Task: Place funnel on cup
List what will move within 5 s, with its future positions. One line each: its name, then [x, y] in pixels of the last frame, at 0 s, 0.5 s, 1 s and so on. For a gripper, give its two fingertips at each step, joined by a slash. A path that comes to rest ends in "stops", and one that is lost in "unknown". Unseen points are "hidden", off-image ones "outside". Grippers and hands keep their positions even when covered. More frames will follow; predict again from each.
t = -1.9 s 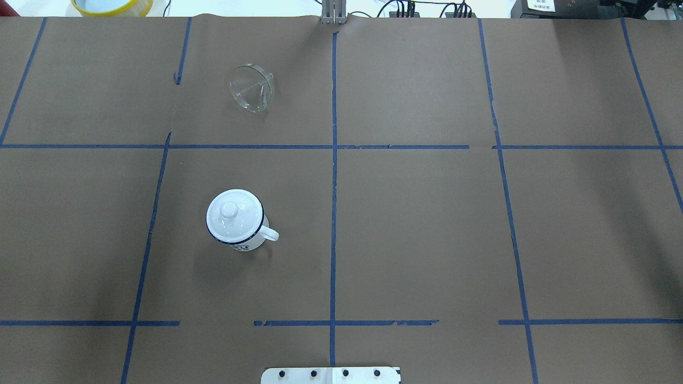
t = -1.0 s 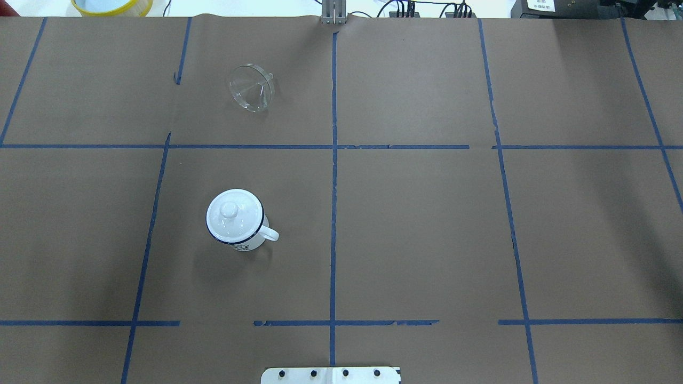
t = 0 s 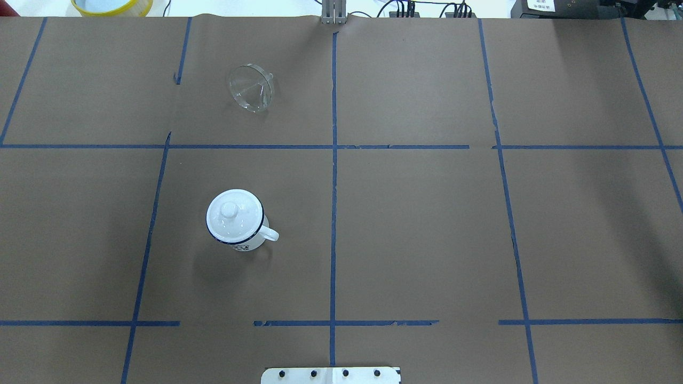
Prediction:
white enamel lid: [234, 215] [234, 215] [234, 215] [234, 215] [234, 215] [231, 215] [206, 215] [181, 215] [144, 231] [151, 241] [162, 245]
robot's left gripper: outside [17, 101]/[58, 107] [141, 165]/[183, 160] [196, 202]/[240, 195] [206, 214]/[247, 209] [219, 214]/[241, 211] [226, 209]/[243, 207] [196, 200]/[214, 199] [125, 228]/[142, 229] [134, 240]/[150, 241] [148, 243]/[164, 243]

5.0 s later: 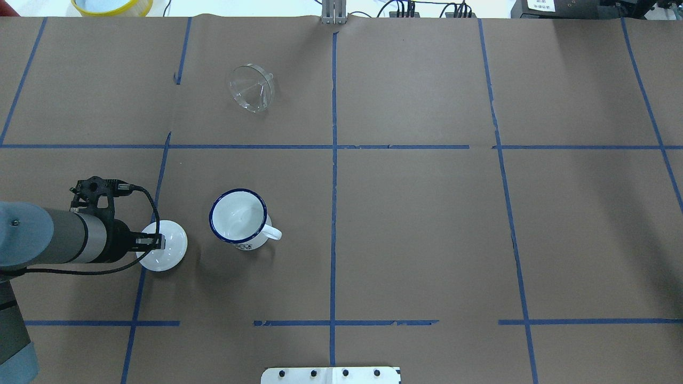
clear glass funnel: [252, 87] [252, 87] [252, 87] [252, 87] [252, 87] [252, 87] [252, 85] [256, 58] [252, 63] [225, 96] [200, 146]
robot's left gripper: [149, 243]/[164, 243] [142, 242]/[170, 242] [132, 206]/[173, 200] [186, 136]/[215, 107] [232, 94]/[244, 57] [246, 86]/[256, 52] [251, 65]/[255, 53] [254, 37]/[255, 35] [267, 32]/[267, 30] [245, 62]/[246, 60] [227, 129]/[229, 128]

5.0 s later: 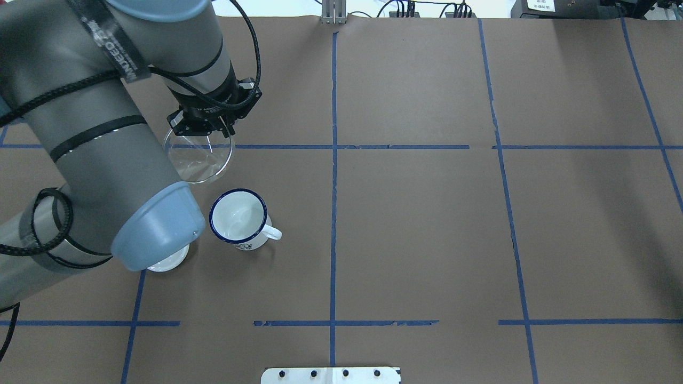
clear glass funnel: [198, 149] [220, 184] [230, 197] [233, 204] [234, 210] stops
robot's left gripper: [228, 131]/[230, 131] [248, 168]/[250, 167] [260, 184]/[262, 184] [254, 189]/[256, 189] [261, 196]/[263, 196] [263, 202]/[265, 202] [253, 204]/[272, 200] [203, 190]/[252, 185] [79, 146]/[128, 152] outside outside

